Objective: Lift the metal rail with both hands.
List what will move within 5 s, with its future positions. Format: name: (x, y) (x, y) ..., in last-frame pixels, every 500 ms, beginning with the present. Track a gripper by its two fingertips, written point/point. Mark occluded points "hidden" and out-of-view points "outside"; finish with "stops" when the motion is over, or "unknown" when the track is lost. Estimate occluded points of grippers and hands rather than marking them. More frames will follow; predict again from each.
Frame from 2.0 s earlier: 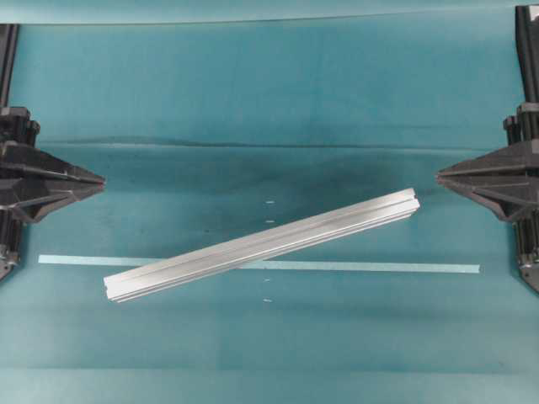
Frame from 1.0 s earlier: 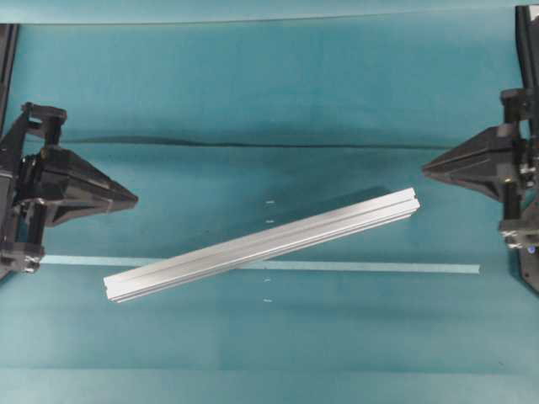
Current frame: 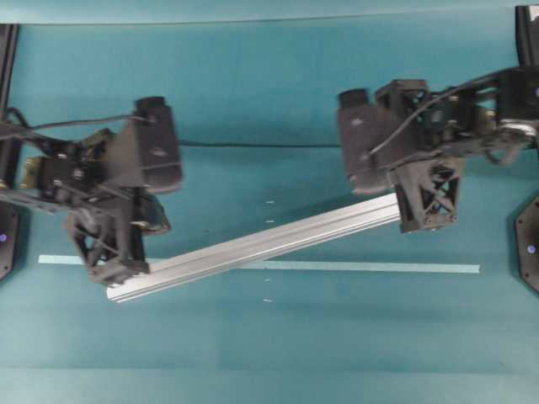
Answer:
robot's left gripper: (178, 227)/(178, 227) (178, 240)/(178, 240) (182, 228)/(188, 259) (180, 222)/(191, 282) (185, 231)/(196, 287) (190, 237)/(200, 291) (191, 245)/(201, 296) (192, 246)/(201, 297) (195, 262)/(198, 282) stops
robot's right gripper: (362, 183)/(362, 183) (353, 194)/(353, 192) (369, 227)/(348, 171) (361, 225)/(342, 169) (363, 232)/(346, 178) (362, 238)/(345, 185) (362, 245)/(346, 195) (360, 246)/(344, 197) (361, 234)/(354, 213) stops

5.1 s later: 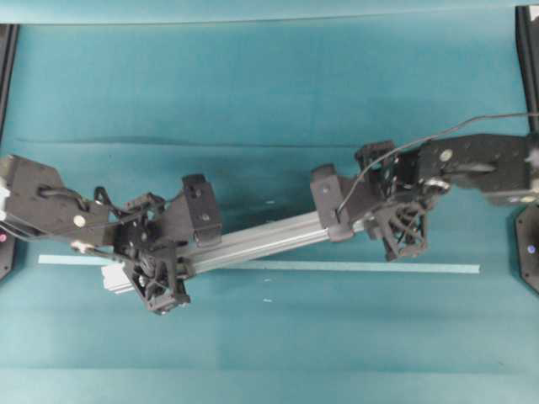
silver metal rail: (262, 240) (257, 224) (252, 204) (254, 166) (263, 141) (267, 129) (268, 128) (268, 136) (269, 166) (270, 196) (270, 213)
robot's left gripper: (194, 258)/(197, 278) (186, 242)/(191, 265) (173, 225)/(179, 250) (156, 167)/(163, 194) (159, 129)/(165, 159) (159, 114)/(163, 145) (160, 113)/(164, 145) (169, 113)/(174, 145) (185, 157)/(188, 184) (188, 181)/(191, 205) (190, 199)/(193, 221)
robot's right gripper: (366, 231)/(359, 209) (369, 210)/(361, 186) (374, 185)/(365, 158) (391, 169)/(385, 137) (419, 162)/(417, 128) (429, 156)/(428, 121) (430, 157)/(428, 121) (431, 162)/(430, 128) (405, 203)/(404, 174) (390, 224)/(388, 198) (371, 239)/(369, 216)

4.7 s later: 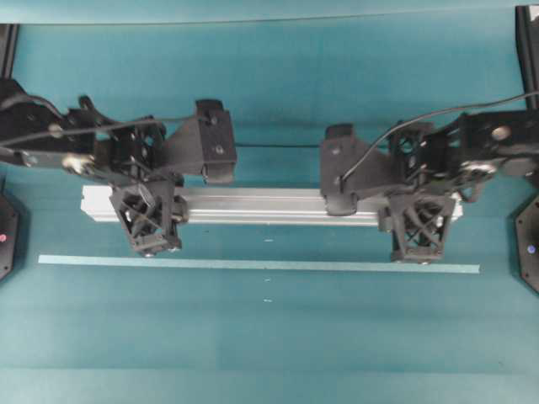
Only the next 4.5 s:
silver metal rail: (270, 206) (269, 217) (269, 232) (269, 240) (269, 242) stops
robot's left gripper: (188, 188)/(192, 212) (193, 203)/(196, 224) (195, 219)/(198, 240) (194, 227)/(197, 247) (194, 228)/(197, 248) (195, 232)/(197, 252) (197, 232)/(199, 253) (199, 234)/(201, 254) (202, 219)/(210, 267) (198, 218)/(205, 267)
robot's right gripper: (380, 231)/(378, 206) (372, 240)/(370, 218) (368, 255)/(365, 233) (365, 262)/(362, 240) (364, 265)/(360, 243) (362, 267)/(359, 246) (362, 268)/(359, 246) (362, 273)/(358, 242) (364, 287)/(356, 235) (357, 273)/(352, 220)

